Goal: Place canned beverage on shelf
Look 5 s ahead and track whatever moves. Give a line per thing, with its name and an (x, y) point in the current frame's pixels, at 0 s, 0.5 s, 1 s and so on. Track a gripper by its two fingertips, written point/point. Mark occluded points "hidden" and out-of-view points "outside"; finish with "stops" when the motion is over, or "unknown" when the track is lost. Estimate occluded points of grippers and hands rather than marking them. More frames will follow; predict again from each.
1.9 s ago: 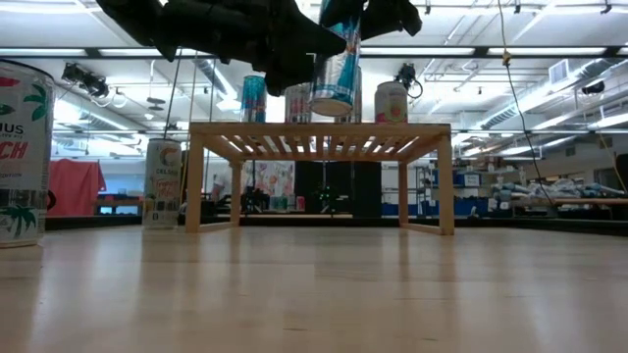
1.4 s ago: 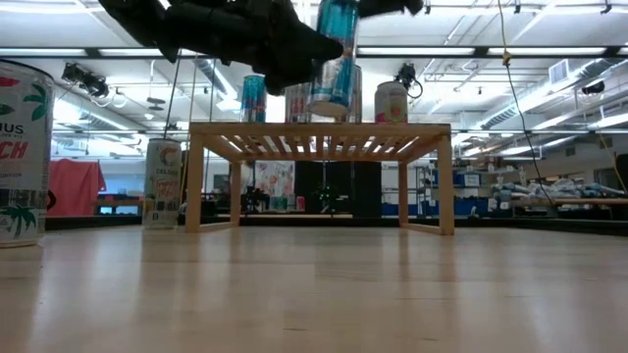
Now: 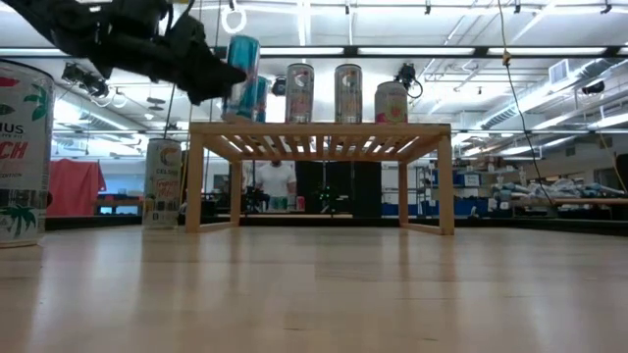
robot's left gripper: (244, 89)/(244, 78) (244, 99)/(244, 87) (247, 101)/(248, 88) (247, 103)/(248, 87) (237, 91)/(239, 75) (224, 78)/(224, 60) (202, 28)/(191, 1) (197, 13)/outside (191, 18)/outside (186, 23)/outside (177, 40)/(150, 6)

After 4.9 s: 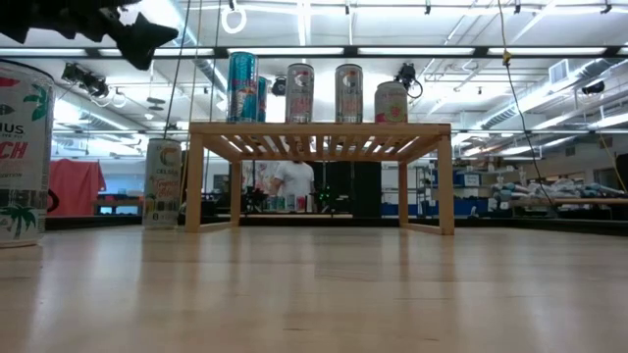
white Celsius Peach Vibe can: (14, 153) (14, 153) (14, 153) (12, 154) (10, 155) (9, 154) (6, 153) (3, 152) (68, 92) (167, 54) (243, 44)
robot's left gripper: (177, 36)/(146, 1) (153, 30)/outside (88, 70)/(56, 33) (45, 91)/(5, 57) (34, 98)/outside (26, 98)/outside (16, 96)/outside (15, 90)/outside (83, 50)/(58, 13) (169, 18)/outside (243, 11)/outside

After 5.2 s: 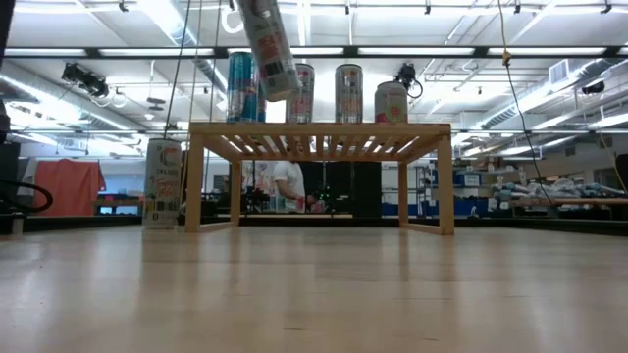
white Celsius Peach Vibe can: (269, 41) (282, 69) (286, 68) (288, 67) (293, 63) (294, 62) (297, 57) (300, 53) (296, 60) (287, 75) (293, 80)
robot's left gripper: (260, 10)/outside (274, 34)/(270, 18) (279, 34)/(275, 20) (279, 34)/(274, 19) (284, 30)/(280, 13) (284, 29)/(279, 12) (283, 32)/(276, 14) (271, 14)/outside outside outside outside
robot's right gripper: outside outside outside/(333, 14) (295, 35)/(302, 48) (288, 41)/(294, 54) (289, 45)/(294, 54) (296, 50)/(304, 58) (294, 35)/(305, 46) (292, 36)/(304, 49) (282, 64)/(294, 75) (283, 71)/(296, 81)

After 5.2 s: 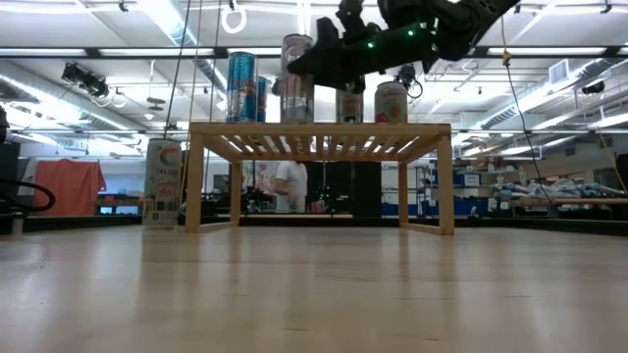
robot's right gripper: (293, 73)/(306, 83) (297, 68)/(308, 80) (295, 65)/(306, 77) (295, 64)/(307, 76) (295, 68)/(307, 82) (293, 66)/(305, 81) (293, 67)/(305, 81) (293, 62)/(307, 78) (311, 40)/(323, 58) outside/(341, 17) outside/(349, 4)

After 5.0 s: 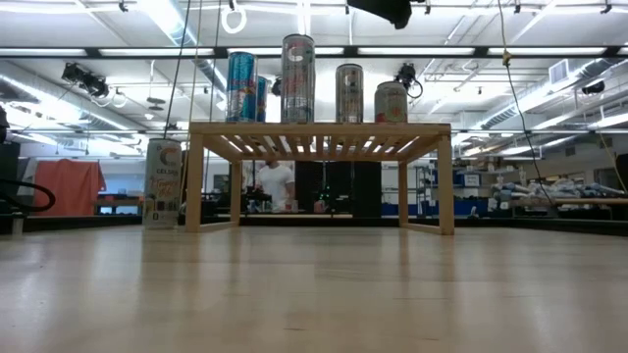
robot's left gripper: outside (209, 17)/outside (180, 59)/(177, 48) (172, 76)/(180, 71) (174, 90)/(185, 84) (157, 94)/(169, 90) (156, 107)/(166, 101) (161, 124)/(170, 119) (161, 144)/(169, 140) (159, 144)/(167, 140) (166, 130)/(174, 126)

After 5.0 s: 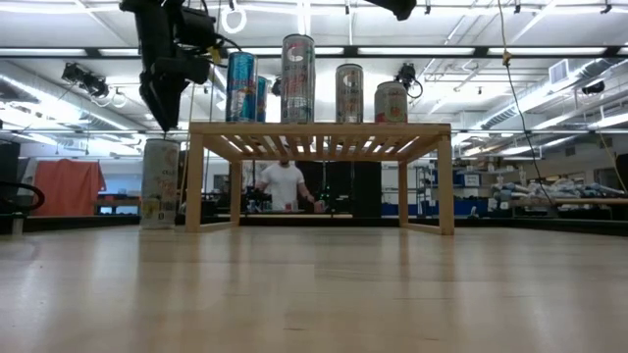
white Celsius Tropical Vibe can: (160, 183) (160, 183) (159, 183) (154, 178) (148, 171) (142, 164) (154, 117) (173, 74) (167, 65) (177, 53) (196, 46)
robot's left gripper: (166, 130)/(174, 126) (160, 142)/(168, 141) (158, 148)/(168, 144) (155, 150)/(162, 146) (154, 147)/(159, 144) (142, 134)/(146, 130) (149, 85)/(153, 77) (169, 48)/(170, 29) (166, 38)/(164, 16) (172, 26)/outside (199, 22)/outside
robot's right gripper: outside outside/(353, 1) outside/(353, 0) outside/(353, 0) outside/(353, 0) outside outside outside outside outside/(287, 8) (255, 16)/(260, 50)

